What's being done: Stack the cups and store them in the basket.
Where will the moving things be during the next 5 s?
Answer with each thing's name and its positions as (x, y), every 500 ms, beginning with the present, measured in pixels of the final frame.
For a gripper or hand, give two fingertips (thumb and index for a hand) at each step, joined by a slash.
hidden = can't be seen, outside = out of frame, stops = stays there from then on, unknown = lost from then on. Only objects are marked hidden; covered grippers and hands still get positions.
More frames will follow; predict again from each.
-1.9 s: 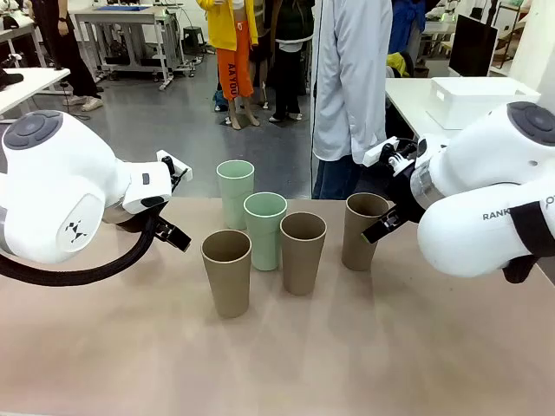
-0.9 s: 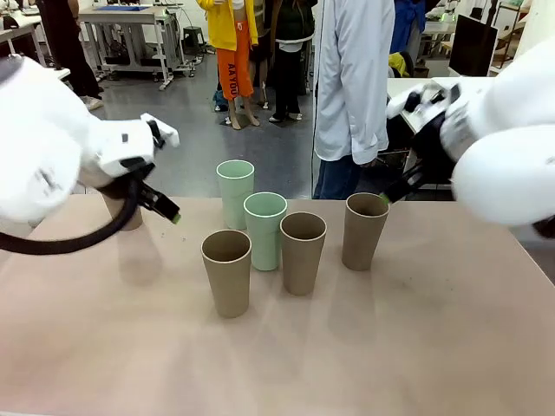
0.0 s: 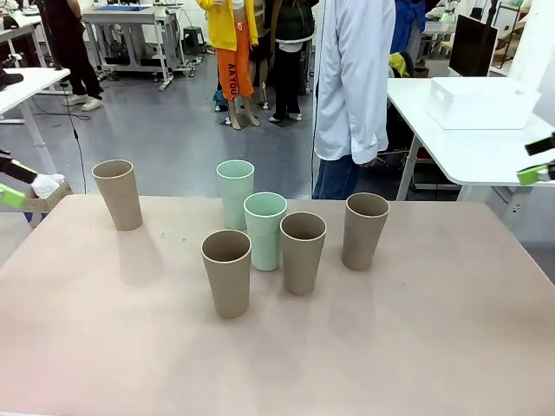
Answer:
hand on the left: outside outside outside outside outside outside (283, 170)/(277, 172) (228, 182)/(223, 184) (218, 190)/(212, 192) (219, 193)/(214, 196) (221, 197)/(215, 198)
hand on the right: (362, 166)/(369, 166) (362, 166)/(369, 166) (362, 166)/(369, 166) (360, 166)/(367, 166) (358, 163)/(365, 164) (356, 161)/(362, 162) (354, 158)/(359, 159) (336, 170)/(339, 172) (330, 180)/(333, 182) (331, 185)/(335, 187) (331, 191)/(335, 193)
robot's left gripper: (23, 202)/(36, 179) outside/(5, 186) outside/(6, 189) stops
robot's right gripper: (525, 153)/(517, 178) outside outside outside stops

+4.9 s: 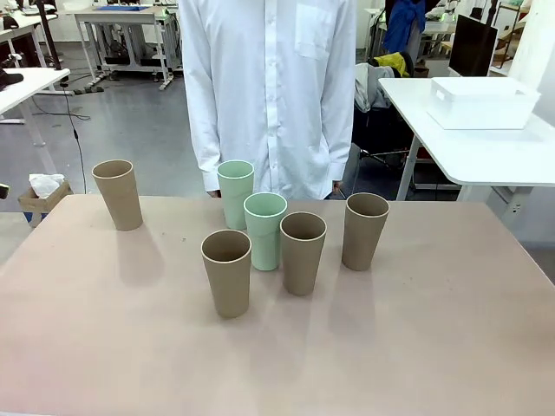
hand on the right: (333, 190)/(336, 192) (324, 194)/(330, 196) stops
robot's left gripper: outside/(6, 192) outside/(6, 192) outside/(8, 184) outside/(22, 146) (6, 164)/(36, 145) outside/(29, 140) (38, 147)/(60, 134) (62, 170)/(82, 159) (68, 179)/(87, 168) (71, 181)/(89, 170) (89, 197)/(103, 185)
robot's right gripper: outside outside (537, 172)/(551, 192) (481, 159)/(495, 171) (461, 176)/(474, 190) (465, 176)/(478, 190) (420, 206)/(432, 222) (402, 223)/(415, 240) (396, 228)/(410, 245) (399, 222)/(414, 240) (396, 219)/(409, 238)

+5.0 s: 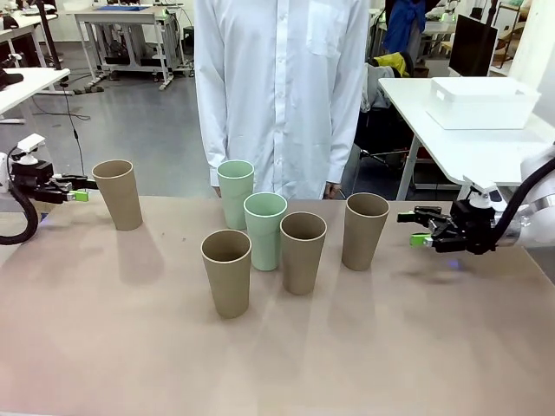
robot's left gripper: (89, 197)/(103, 185) (93, 198)/(107, 185) (92, 199)/(105, 185) (95, 205)/(108, 189) (100, 208)/(113, 191) (102, 204)/(115, 187) (106, 205)/(119, 188) (112, 207)/(125, 190) (115, 209)/(128, 192) (123, 211)/(136, 193) (127, 211)/(140, 194)
robot's right gripper: (396, 219)/(409, 238) (379, 223)/(388, 245) (379, 224)/(387, 245) (376, 223)/(381, 243) (374, 223)/(379, 244) (370, 222)/(375, 243) (370, 224)/(375, 244) (365, 225)/(370, 246) (357, 226)/(361, 246) (349, 229)/(353, 249) (342, 228)/(346, 247)

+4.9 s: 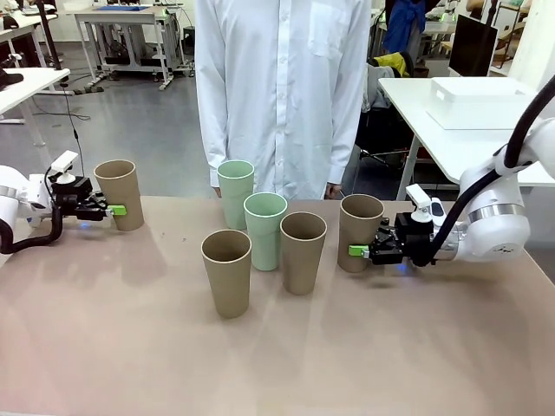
brown cup: (121, 195) (121, 196) (121, 196) (118, 192) (108, 179) (112, 185) (110, 211) (103, 212) stops
brown cup: (359, 232) (358, 231) (359, 232) (365, 230) (388, 215) (429, 209) (437, 222) (439, 230) stops
hand on the left: (225, 196)/(220, 198) (225, 196)/(220, 198) (225, 196)/(220, 198) (225, 195)/(220, 198) (225, 195)/(220, 198) (225, 195)/(220, 198) (225, 196)/(220, 198) (225, 196)/(220, 198) (230, 183)/(219, 186) (237, 162)/(217, 164) (244, 140)/(214, 143)
hand on the right: (327, 195)/(332, 198) (328, 196)/(333, 198) (328, 196)/(333, 198) (329, 196)/(333, 198) (329, 195)/(333, 198) (328, 195)/(333, 198) (328, 195)/(333, 198) (328, 195)/(333, 198) (315, 187)/(322, 191) (294, 175)/(303, 180) (274, 162)/(285, 169)
robot's left gripper: (127, 211)/(140, 194) (129, 210)/(141, 195) (131, 208)/(141, 196) (129, 209)/(140, 195) (113, 186)/(125, 170) (122, 201)/(137, 181) (122, 235)/(137, 212) (114, 229)/(128, 203) (115, 233)/(129, 207) stops
robot's right gripper: (343, 228)/(347, 248) (340, 229)/(343, 245) (341, 230)/(346, 247) (342, 231)/(347, 248) (369, 209)/(372, 226) (403, 206)/(406, 227) (414, 217)/(418, 239) (414, 225)/(420, 249) stops

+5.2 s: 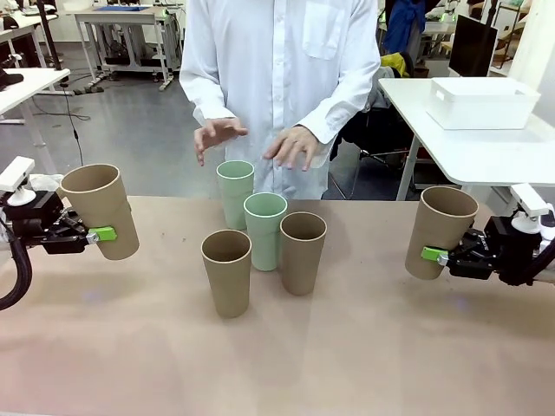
mint green cup: (236, 194) (236, 194) (210, 159) (121, 60) (78, 101) (76, 139) (86, 167) (92, 185) stops
mint green cup: (265, 231) (265, 229) (288, 174) (418, 73) (460, 122) (460, 142) (452, 183) (448, 208) stops
brown cup: (228, 272) (228, 272) (228, 272) (228, 272) (228, 272) (228, 272) (228, 272) (228, 272) (228, 272) (199, 179) (98, 93)
brown cup: (302, 252) (302, 252) (302, 252) (302, 252) (302, 252) (302, 252) (302, 252) (302, 252) (302, 252) (337, 156) (425, 96)
hand on the left: (247, 132)/(213, 134) (256, 158)/(236, 166) (225, 130)/(202, 132) (150, 40)/(94, 5) (113, 79)/(47, 40) (108, 107)/(39, 82) (115, 142)/(44, 131) (125, 142)/(60, 119) (253, 231)/(243, 254) (224, 139)/(197, 139) (132, 55)/(86, 37)
hand on the right: (265, 157)/(277, 165) (239, 199)/(254, 210) (277, 137)/(289, 150) (415, 7)/(444, 21) (431, 92)/(494, 75) (432, 107)/(498, 101) (428, 149)/(484, 145) (406, 160)/(466, 166) (285, 245)/(304, 252) (328, 120)/(348, 127) (404, 61)/(445, 42)

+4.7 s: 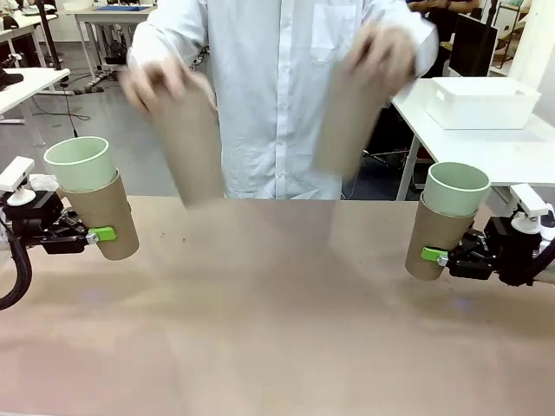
brown cup: (187, 141) (39, 61) (50, 94) (65, 117) (75, 147) (81, 162) stops
brown cup: (351, 117) (474, 81) (473, 129) (466, 150) (460, 170) (457, 185) stops
hand on the left: (212, 102)/(179, 94) (79, 24)/(24, 0) (82, 59)/(9, 29) (92, 80)/(16, 64) (101, 122)/(27, 119) (105, 127)/(36, 127) (119, 96)/(68, 89) (187, 130)/(162, 124) (228, 155)/(218, 152) (227, 169)/(218, 167) (226, 183)/(218, 182)
hand on the right: (345, 69)/(366, 76) (443, 55)/(498, 20) (442, 98)/(498, 75) (437, 120)/(493, 110) (432, 144)/(486, 146) (431, 146)/(477, 154) (431, 97)/(448, 107) (369, 134)/(380, 138) (332, 160)/(339, 161) (335, 171)/(341, 172) (337, 182)/(343, 184)

